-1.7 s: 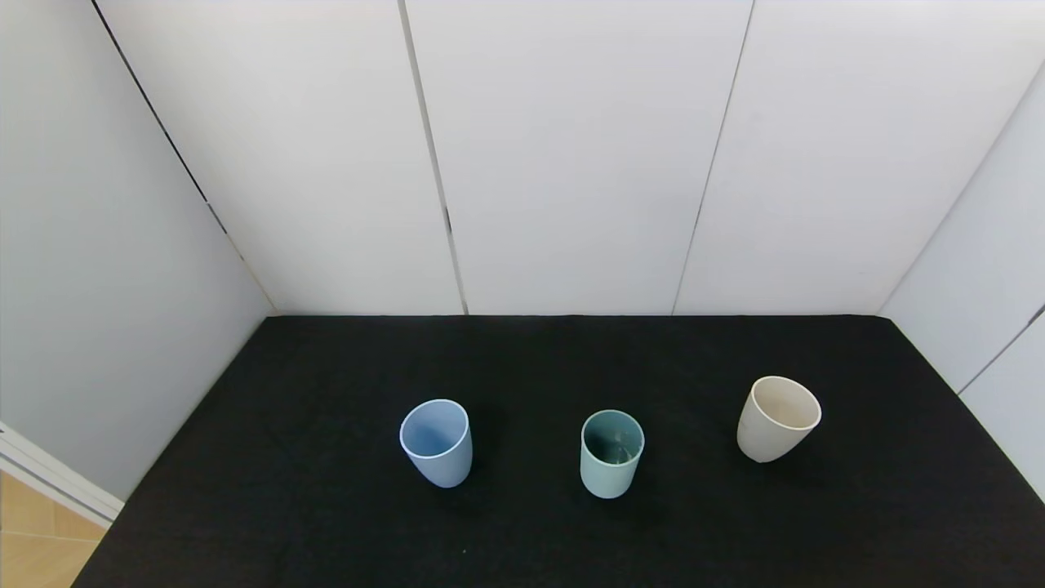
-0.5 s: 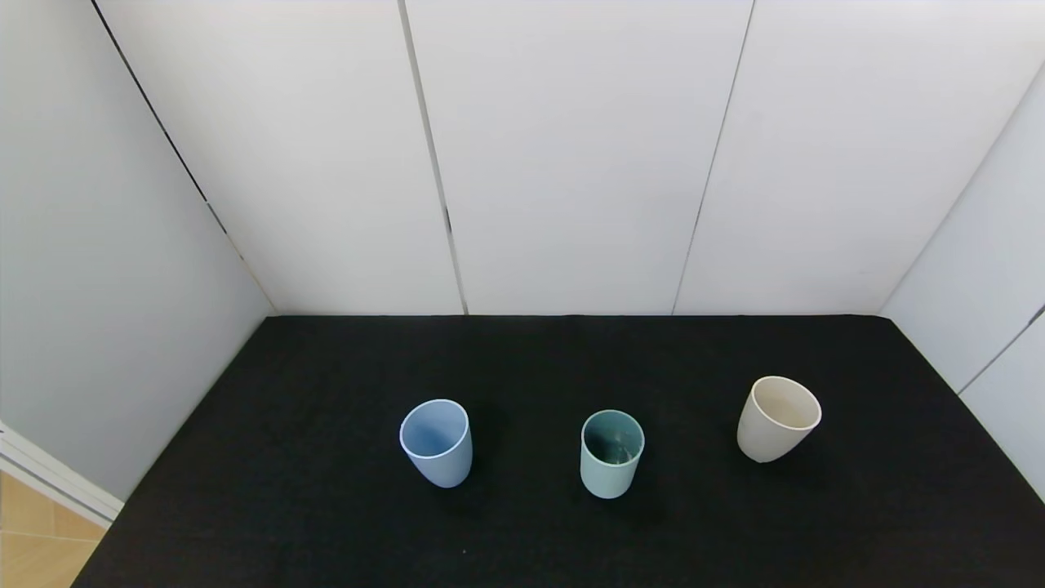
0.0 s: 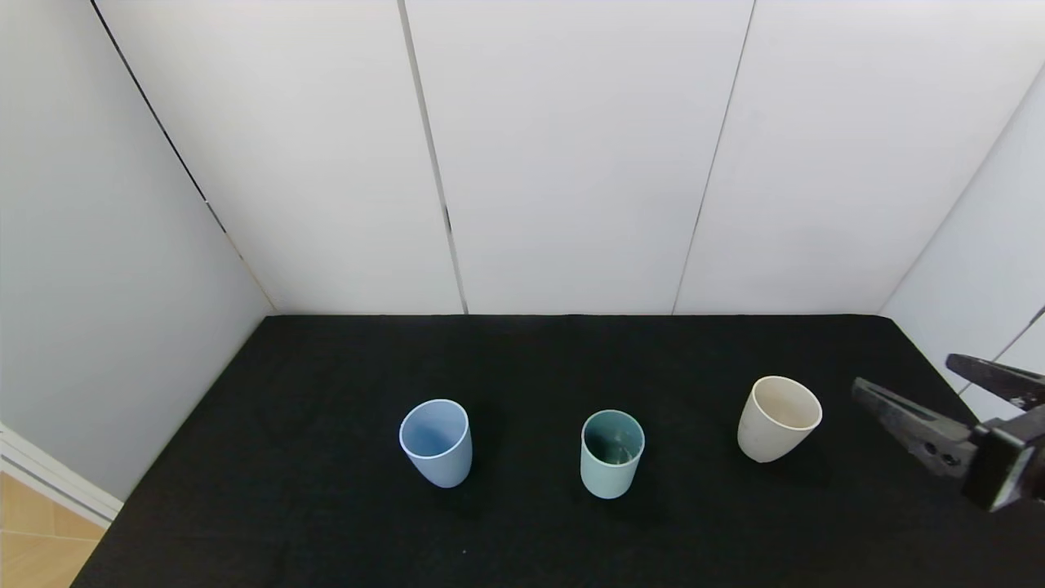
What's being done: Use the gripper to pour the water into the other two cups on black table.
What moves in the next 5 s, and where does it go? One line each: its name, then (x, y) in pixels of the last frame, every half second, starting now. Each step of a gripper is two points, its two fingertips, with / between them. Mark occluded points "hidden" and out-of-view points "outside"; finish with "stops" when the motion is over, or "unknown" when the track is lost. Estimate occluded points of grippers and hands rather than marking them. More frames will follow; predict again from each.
teal cup: (611, 452) (611, 452) (611, 452) (611, 452) (611, 452) (611, 452) (610, 452) (610, 450) (616, 445) (620, 426) (648, 389)
robot's right gripper: (878, 387)/(966, 362) (724, 428)/(800, 393) (643, 457)/(713, 420) (607, 463)/(673, 427) (586, 457)/(649, 420) (576, 455)/(637, 420) (574, 453)/(635, 420) (575, 452)/(634, 421) (584, 450)/(626, 427) (581, 438)/(625, 415) (599, 396)/(646, 375)

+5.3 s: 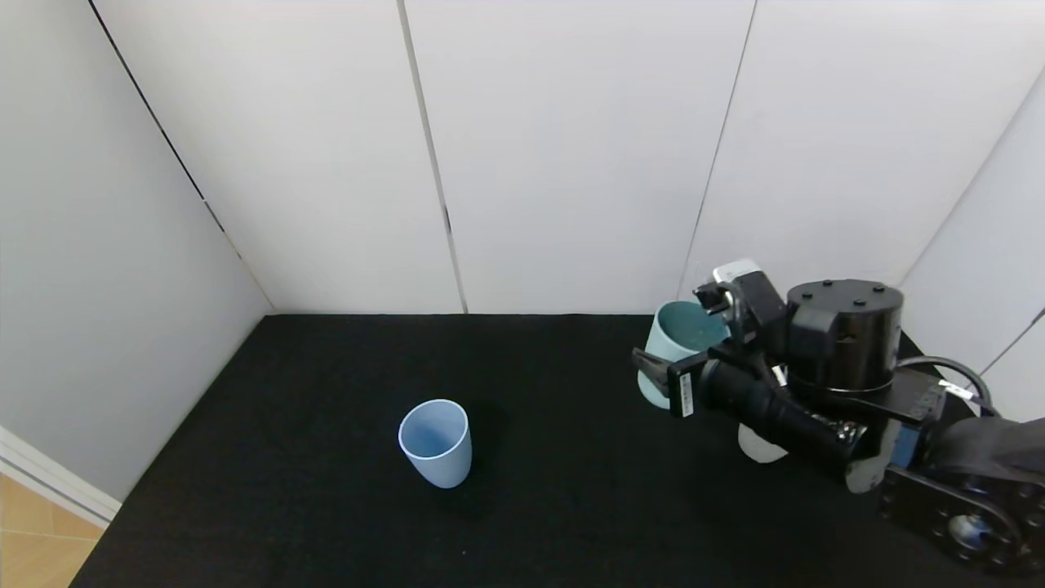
teal cup: (682, 354) (799, 322) (852, 325) (901, 330) (897, 339) (895, 345) (887, 351) (867, 357) (857, 362) stops
robot's right gripper: (634, 359)/(684, 340) (742, 322)/(798, 304) (833, 325)/(891, 297) (863, 341)/(916, 301) (872, 359)/(912, 311) (872, 368)/(899, 315) (874, 377)/(890, 321) (855, 383)/(864, 328) stops

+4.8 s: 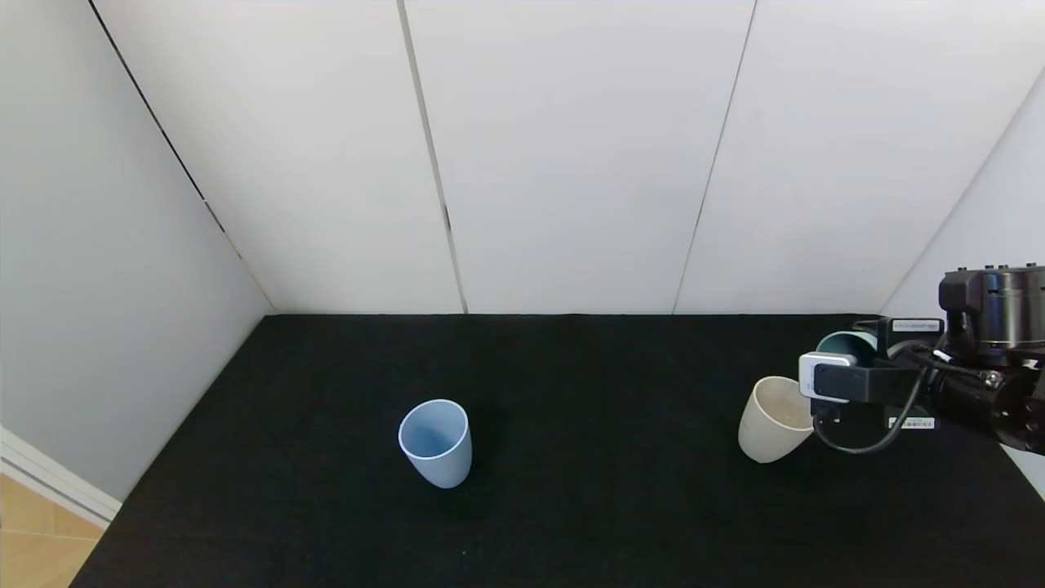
teal cup: (856, 361) (854, 356) (837, 338) (757, 304) (656, 297) (573, 307) (521, 321) (506, 329) (505, 333) (495, 342) (489, 343)
robot's right gripper: (857, 385)/(860, 330) (849, 381)/(861, 327) (819, 362)/(847, 311) (728, 326)/(769, 279) (615, 307)/(661, 263) (538, 320)/(583, 277) (516, 338)/(547, 289) (487, 332)/(504, 278) (486, 342)/(489, 288) (479, 360)/(473, 306) (473, 367)/(457, 314)

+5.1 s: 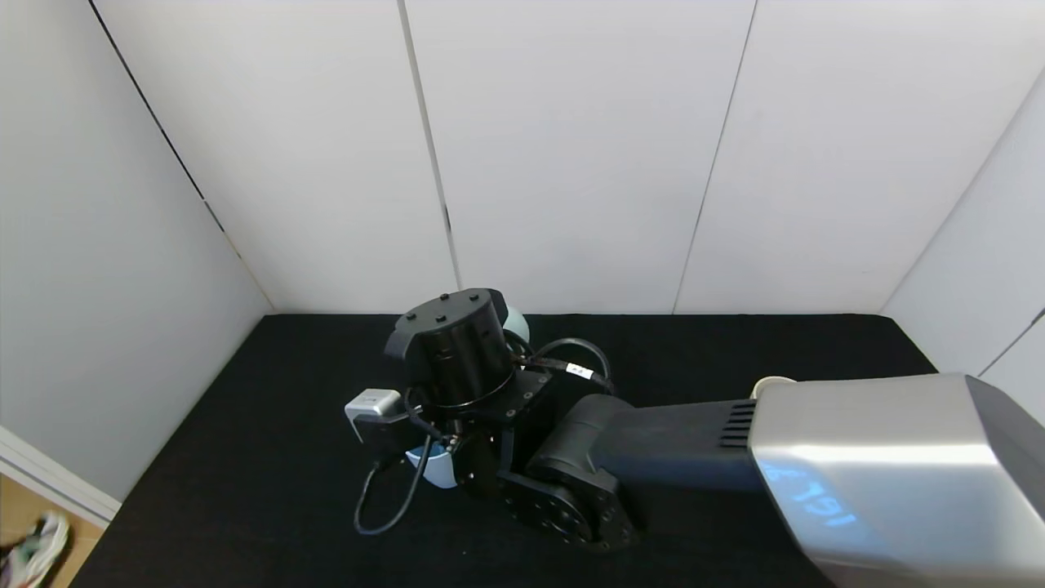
teal cup: (488, 343) (487, 335) (487, 335) (489, 341) (516, 355) (548, 371) (581, 386) (612, 405) (644, 424) (644, 448) (643, 457)
robot's right gripper: (472, 365)/(455, 312) (474, 349)/(451, 300) (476, 351)/(452, 302) (470, 356)/(459, 303) (477, 376)/(488, 321) (505, 381)/(544, 330) (558, 396)/(615, 363) (586, 408)/(646, 386) (610, 424)/(666, 408) (608, 445)/(659, 431) (607, 453)/(657, 439)

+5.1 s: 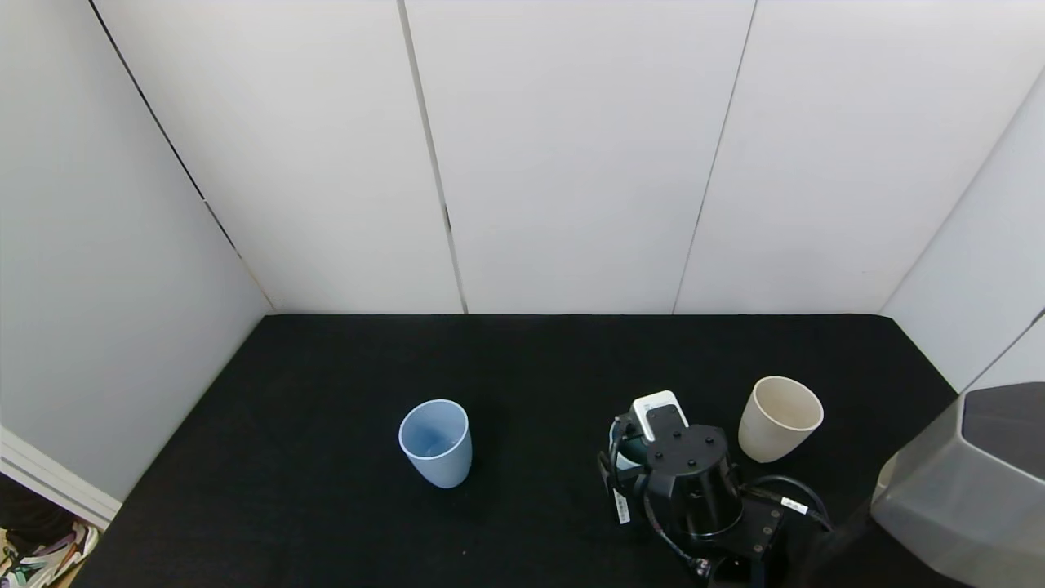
robot's right gripper: (607, 456)/(657, 442) (606, 463)/(655, 449) (601, 461)/(658, 445) (600, 439)/(668, 422) (630, 380)/(711, 365) (736, 292)/(840, 275) (867, 360)/(983, 329) (997, 461)/outside outside outside outside

